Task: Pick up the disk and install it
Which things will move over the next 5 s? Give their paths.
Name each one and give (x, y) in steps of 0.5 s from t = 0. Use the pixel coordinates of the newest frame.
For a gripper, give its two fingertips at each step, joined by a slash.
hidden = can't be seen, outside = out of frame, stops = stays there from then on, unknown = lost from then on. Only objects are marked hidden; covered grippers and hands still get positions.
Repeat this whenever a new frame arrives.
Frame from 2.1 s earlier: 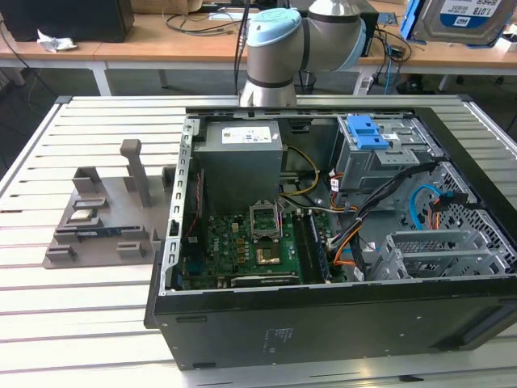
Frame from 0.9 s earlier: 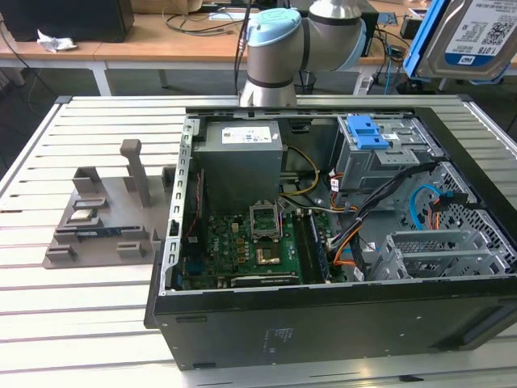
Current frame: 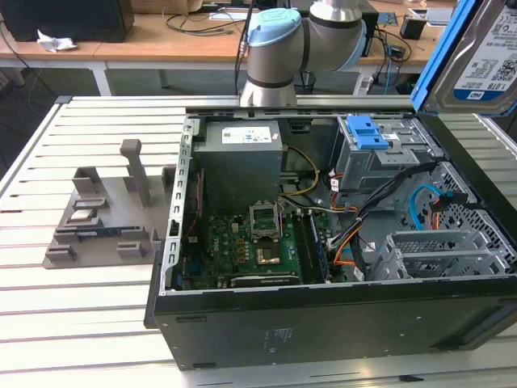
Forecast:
hard drive in blue caddy: (481, 48) (481, 61) (481, 73) (481, 92) (482, 111) (483, 132) (481, 148) (476, 158) (471, 169) (469, 176) (469, 180)
black two-finger gripper: outside outside (507, 52)/(499, 44) (508, 72)/(501, 65) (510, 98)/(503, 90) (512, 124)/(504, 116) (509, 142)/(501, 134) (502, 154)/(494, 146) (494, 166)/(487, 158) (490, 174)/(484, 165) (491, 179)/(484, 170)

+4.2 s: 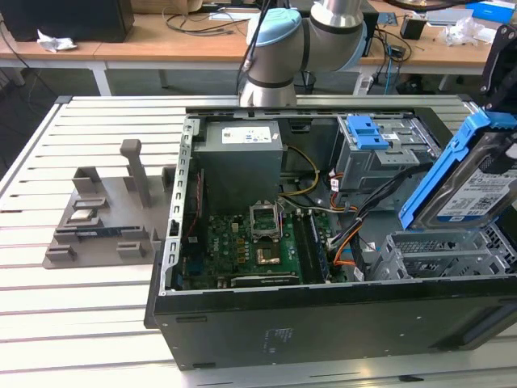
hard drive in blue caddy: (469, 174) (469, 178) (469, 182) (469, 186) (469, 190) (469, 190) (469, 192) (467, 194) (466, 198) (463, 202) (461, 209)
black two-finger gripper: (490, 171)/(484, 162) (491, 176)/(484, 167) (491, 181)/(484, 172) (491, 185)/(484, 176) (491, 190)/(485, 181) (490, 190)/(484, 182) (489, 192)/(482, 183) (485, 195)/(479, 186) (481, 199)/(475, 190) (477, 202)/(470, 193) (471, 208)/(465, 198)

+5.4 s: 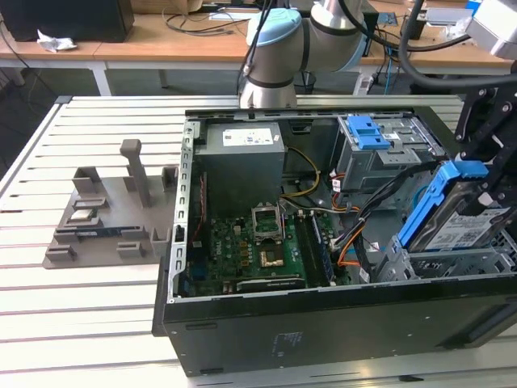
hard drive in blue caddy: (459, 214) (458, 216) (444, 240) (433, 257) stops
black two-finger gripper: (467, 213)/(460, 203) (466, 215)/(459, 205) (465, 216)/(453, 197) (462, 213)/(449, 194) (455, 205)/(452, 201) (461, 205)/(458, 201) (469, 204)/(465, 200) (475, 200)/(472, 196) (479, 198)/(475, 194) (480, 199)/(475, 193) (481, 200)/(474, 190)

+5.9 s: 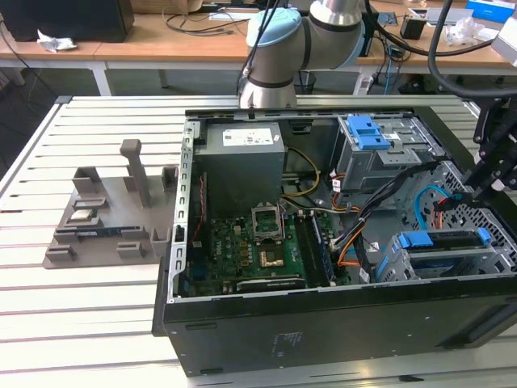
power cable with black connector: (449, 205) (449, 205) (448, 205) (448, 205) (447, 204) (446, 204) (447, 207) (448, 212) (450, 217) (451, 221) (450, 223)
black two-finger gripper: (483, 203)/(470, 184) (479, 204)/(467, 186) (476, 204)/(464, 189) (472, 205)/(461, 191) (469, 205)/(459, 193) (464, 202)/(459, 195) (463, 206)/(460, 202) (464, 215)/(461, 210) (465, 224)/(462, 219) (465, 231)/(462, 227) (463, 233)/(460, 228)

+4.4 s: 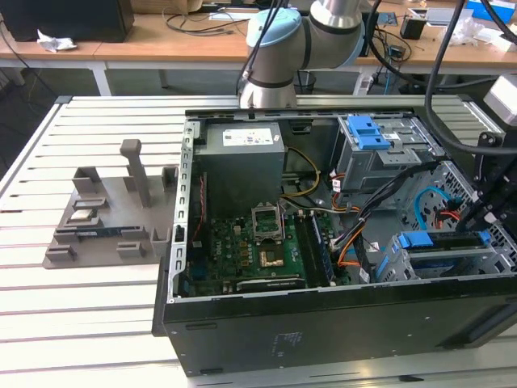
black two-finger gripper: (465, 231)/(462, 226) (464, 233)/(461, 228) (462, 234)/(459, 229) (462, 235)/(458, 230) (463, 237)/(458, 230) (463, 235)/(458, 227) (466, 231)/(461, 223) (473, 223)/(468, 216) (480, 215)/(475, 208) stops

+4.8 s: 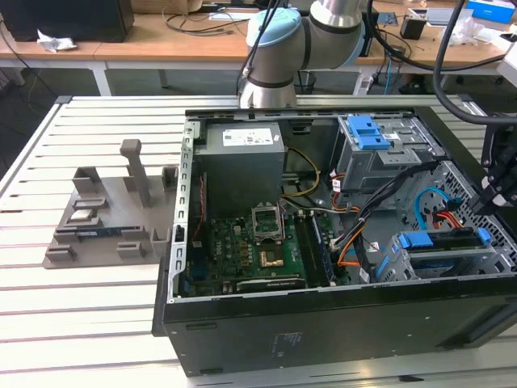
blue SATA data cable: (431, 202) (431, 202) (431, 202) (431, 202) (431, 202) (431, 203) (431, 205) (430, 210) stops
black two-finger gripper: (482, 214)/(476, 206) (486, 219)/(474, 204) (485, 221)/(469, 202) (474, 219)/(460, 201) (464, 218)/(452, 199) (459, 215)/(450, 202) (454, 213)/(450, 209) (452, 226)/(449, 221) (452, 231)/(448, 226) stops

